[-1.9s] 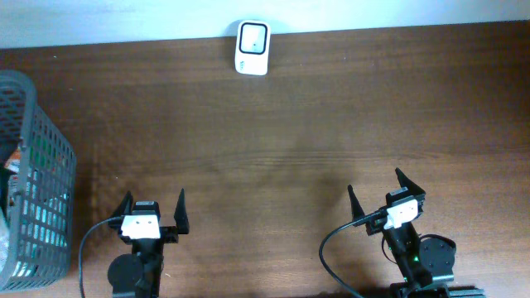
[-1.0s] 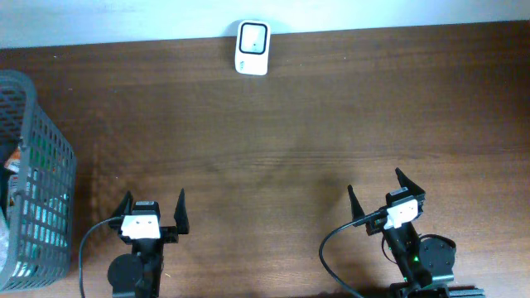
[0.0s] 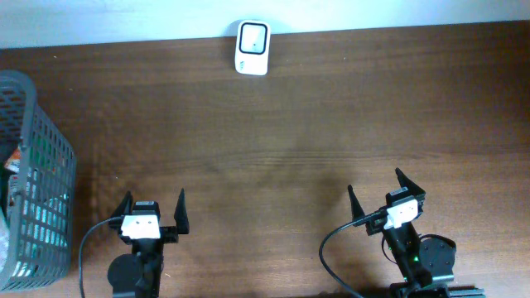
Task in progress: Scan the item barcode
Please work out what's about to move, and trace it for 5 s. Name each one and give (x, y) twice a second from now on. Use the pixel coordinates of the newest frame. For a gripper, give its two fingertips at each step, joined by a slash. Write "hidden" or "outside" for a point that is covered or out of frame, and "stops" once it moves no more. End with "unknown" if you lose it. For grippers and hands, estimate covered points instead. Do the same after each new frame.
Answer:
robot's left gripper: (133, 193)/(178, 191) (133, 193)/(178, 191) (133, 193)/(178, 191) (133, 189)/(180, 191) (128, 164)/(177, 167) (118, 118)/(169, 121) outside/(19, 95) outside outside outside/(13, 230) outside

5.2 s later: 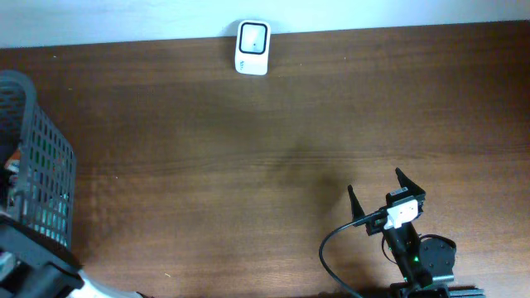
white tube with gold cap: hidden (12, 109) (137, 129) (215, 156) (235, 160) (245, 159) stops
robot's left gripper: outside outside (155, 121)/(155, 121) (224, 158)/(224, 158) (236, 160)/(246, 160) (213, 124)/(254, 124) outside/(7, 103) outside/(20, 194) (25, 235)/(54, 208) (53, 220)/(54, 219) outside

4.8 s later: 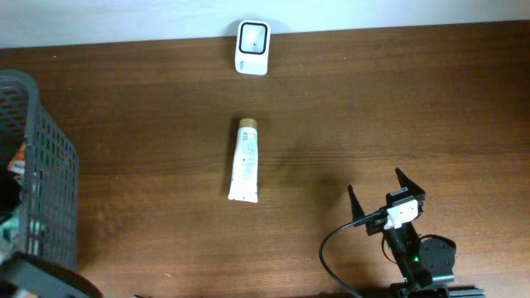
white tube with gold cap: (245, 161) (245, 161) (245, 161) (245, 161) (245, 161) (245, 161) (250, 161) (270, 161) stops
teal packet: (12, 227) (45, 154) (122, 142) (219, 160) (218, 161) (216, 161) (222, 161) (243, 163) stops
robot's left gripper: (13, 202)/(14, 202) outside (173, 141)/(173, 141) (223, 151)/(223, 151) (193, 159)/(224, 155) (185, 146)/(185, 146) (212, 161)/(212, 161) (225, 159)/(227, 158) (7, 108)/(39, 84) outside/(0, 135) (12, 158)/(38, 138)

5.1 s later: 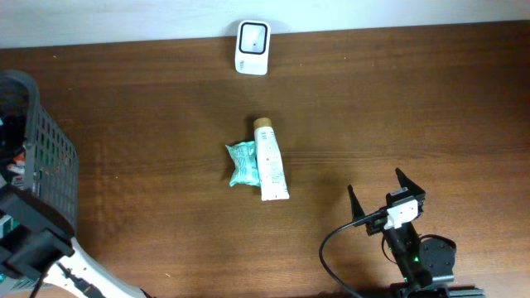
jar with green lid: hidden hidden hidden hidden hidden hidden hidden hidden hidden (176, 121) (215, 159)
robot's left gripper: (16, 158)/(43, 139) (23, 157)/(46, 140) (19, 162)/(43, 140) (38, 154)/(59, 138) (30, 159)/(50, 142) (15, 167)/(52, 141) (27, 165)/(52, 148) (15, 155)/(37, 140) outside/(3, 89) (174, 121)/(198, 119) (202, 161)/(226, 162)

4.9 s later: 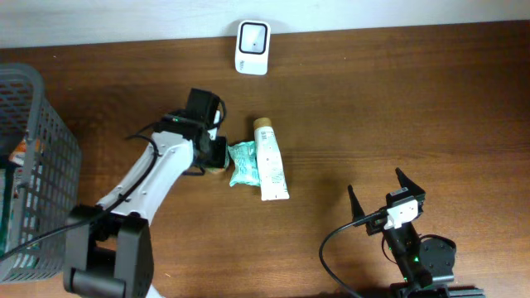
jar with green lid: (214, 158) (216, 160) (216, 161) (216, 161) (216, 161) (216, 161) (216, 161) (216, 161) (221, 159) (225, 157) (225, 157)
small orange packet: (23, 152) (23, 152) (23, 152) hidden hidden hidden hidden (140, 118) (169, 143) (198, 168) (198, 168)
robot's left gripper: (201, 156)/(222, 157) (179, 131)/(221, 129) outside outside/(37, 156) (9, 159)/(45, 156) (36, 162)/(36, 162) outside (145, 131)/(145, 131) (183, 171)/(196, 168) (122, 126)/(164, 112) outside

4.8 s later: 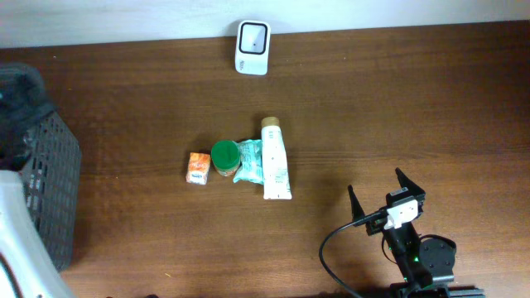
green and white bag: hidden hidden hidden (8, 207) (8, 207) (8, 204) (8, 200) (8, 200) (8, 200) (4, 195) (12, 149)
robot's left gripper: outside/(36, 94) outside outside/(37, 202) outside/(38, 211) (25, 214)/(25, 214) outside outside (2, 219)/(44, 205) (24, 209)/(24, 209) outside outside

